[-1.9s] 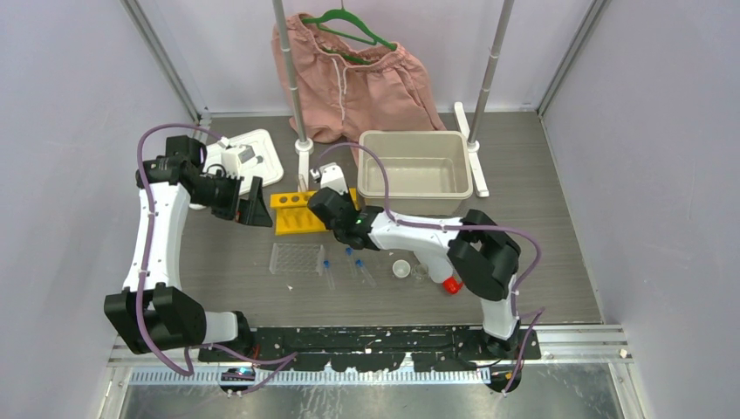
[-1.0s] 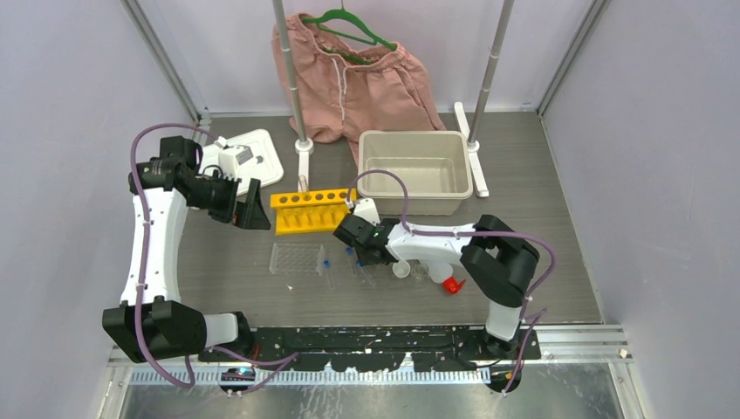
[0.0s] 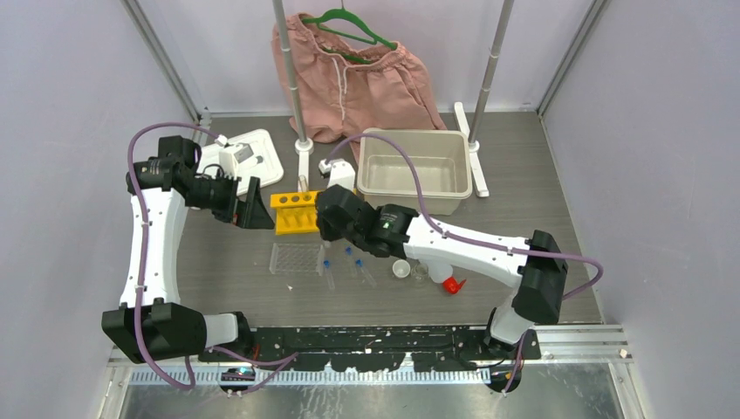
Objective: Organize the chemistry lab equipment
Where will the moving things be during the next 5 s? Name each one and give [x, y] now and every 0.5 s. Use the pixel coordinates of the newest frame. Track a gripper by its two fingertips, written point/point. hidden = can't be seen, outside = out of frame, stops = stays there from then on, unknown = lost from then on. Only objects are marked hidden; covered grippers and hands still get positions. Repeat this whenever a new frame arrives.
blue-capped test tube: [326, 236] [305, 224] [285, 213] [268, 204] [266, 207] [267, 209] hidden hidden hidden hidden hidden
robot's left gripper: [251, 216]/[274, 224] [266, 216]/[278, 222] [271, 214]/[275, 216] [268, 219]/[270, 220] [268, 225]/[269, 226] [267, 225]/[268, 226] [254, 218]/[275, 231] [231, 219]/[252, 216] stops
robot's right gripper: [321, 220]/[325, 219] [275, 195]/[279, 194] [264, 194]/[267, 194] [258, 184]/[272, 185] [260, 193]/[271, 192] [259, 206]/[265, 205] [281, 202]/[286, 200] [282, 229]/[286, 226] [275, 240]/[278, 237] stops

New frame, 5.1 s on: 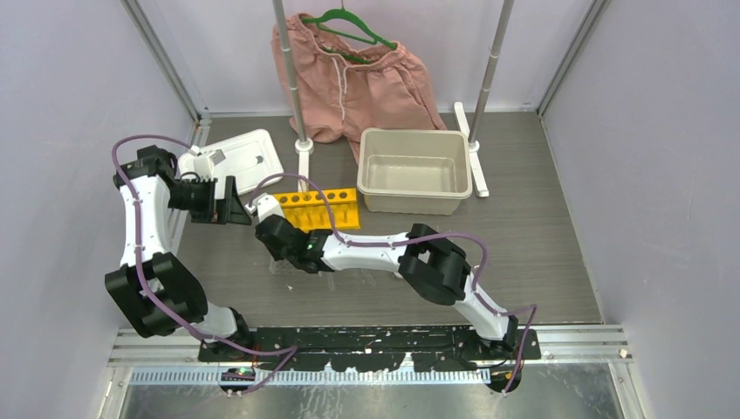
blue-capped test tube: [328, 274] [328, 274] [328, 274] [328, 274] [328, 274] [329, 273] [316, 251] [275, 197] [256, 200] stops
robot's left gripper: [227, 222]/[251, 221] [227, 222]/[251, 221] [225, 220]/[249, 220] [224, 220]/[249, 220] [223, 218]/[248, 219] [223, 218]/[248, 219] [225, 217]/[249, 219] [249, 220]/[263, 226] [257, 217]/[264, 220] stops
robot's right gripper: [271, 242]/[275, 239] [273, 252]/[283, 245] [288, 238]/[305, 229] [322, 261]/[330, 257] [327, 269]/[334, 266] [330, 271]/[337, 268] [339, 260]/[343, 258] [273, 191]/[278, 190] [250, 197]/[254, 198] stops

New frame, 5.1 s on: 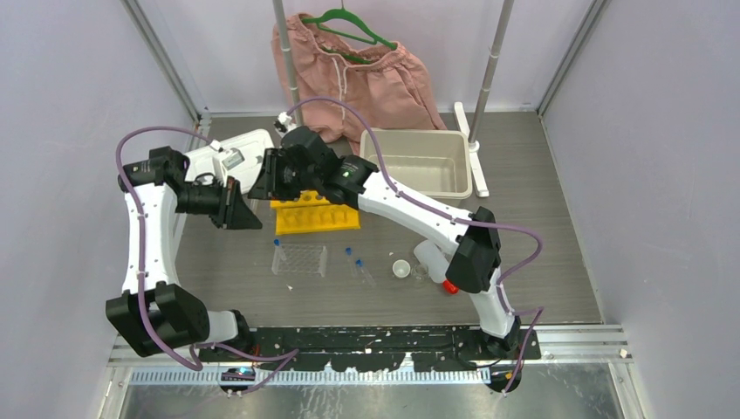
blue-capped test tube: [256, 205] [266, 209] hidden hidden hidden hidden [280, 270] stops
robot's left gripper: [260, 222]/[261, 224] [252, 221]/[268, 231] [239, 219]/[261, 222] [235, 218]/[258, 220] [235, 217]/[258, 219] [235, 217]/[258, 219] [233, 215]/[256, 218] [231, 213]/[255, 216] [230, 220]/[254, 223] [232, 222]/[255, 223] [225, 223]/[252, 225]
robot's right gripper: [250, 196]/[257, 197] [266, 200]/[271, 199] [283, 245]/[287, 242] [267, 252]/[271, 248] [266, 254]/[270, 251] [269, 257]/[273, 254] [275, 262]/[278, 258] [288, 254]/[311, 237] [370, 268]/[407, 259] [363, 253]/[383, 245] [353, 247]/[373, 241]

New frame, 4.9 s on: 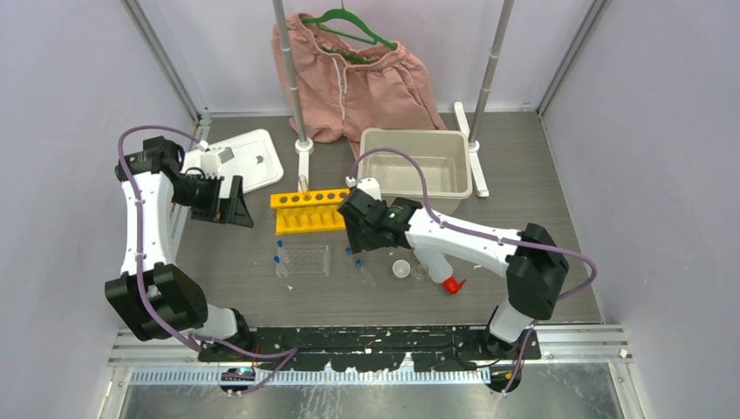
blue-capped test tube: [350, 260] [350, 260] [350, 260] [350, 260] [341, 252] [309, 231] [274, 216] [269, 213] [264, 211] [260, 215] [261, 217]
robot's left gripper: [227, 221]/[253, 223] [226, 222]/[253, 225] [229, 220]/[254, 223] [228, 221]/[254, 225] [228, 218]/[254, 222] [247, 216]/[264, 222] [262, 217]/[270, 221] [269, 219]/[270, 220] [267, 222]/[268, 223] [267, 228]/[268, 229] [268, 231]/[269, 232]
robot's right gripper: [357, 245]/[377, 239] [347, 246]/[365, 240] [345, 245]/[358, 242] [347, 253]/[355, 251] [347, 251]/[351, 250] [298, 212]/[302, 211] [265, 199]/[270, 198] [259, 196]/[264, 196] [259, 194]/[274, 191] [261, 211]/[273, 207] [263, 214]/[269, 212]

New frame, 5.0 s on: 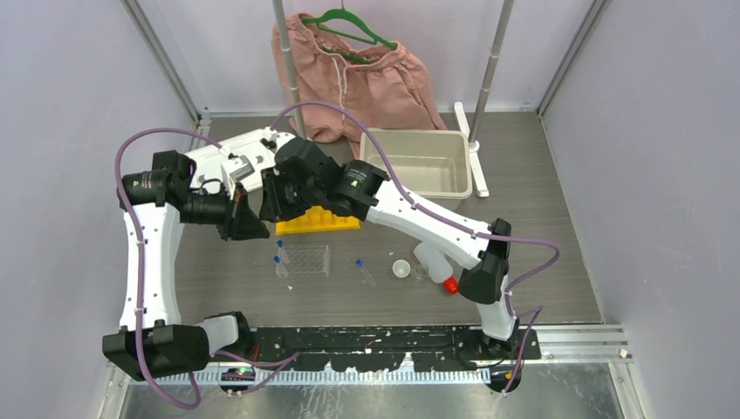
robot's left gripper: [268, 231]/[269, 232] [256, 223]/[273, 241] [243, 215]/[268, 225] stops
robot's right gripper: [263, 214]/[269, 212] [281, 207]/[286, 205] [314, 222]/[318, 219] [294, 232]/[298, 229] [300, 238]/[304, 235] [300, 238]/[304, 235] [300, 237]/[303, 235] [299, 238]/[303, 235] [305, 243]/[309, 240] [306, 247]/[316, 240] [313, 226]/[331, 219]

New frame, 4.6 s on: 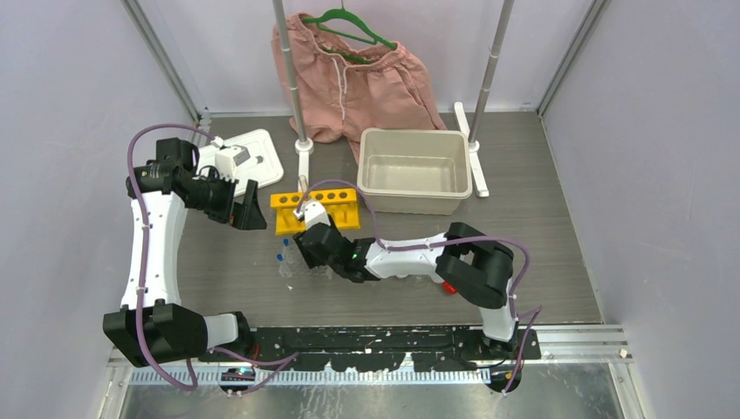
blue-capped test tube: [365, 272] [365, 272] [365, 272] [364, 272] [323, 242] [280, 212] [267, 208] [265, 210] [269, 215] [275, 220] [279, 223]
robot's left gripper: [240, 215]/[266, 224] [240, 215]/[266, 224] [240, 215]/[266, 225] [239, 216]/[265, 226] [244, 214]/[268, 224] [259, 212]/[275, 220] [268, 214]/[271, 215] [268, 218]/[269, 219] [267, 223]/[268, 224] [265, 223]/[271, 229] [251, 217]/[273, 227]
robot's right gripper: [307, 248]/[324, 237] [323, 233]/[340, 227] [350, 262]/[366, 256] [361, 264]/[364, 263] [338, 225]/[342, 224] [276, 196]/[279, 195] [263, 193]/[266, 193] [265, 187]/[281, 187] [265, 206]/[275, 204] [268, 208]/[272, 207] [312, 229]/[316, 228]

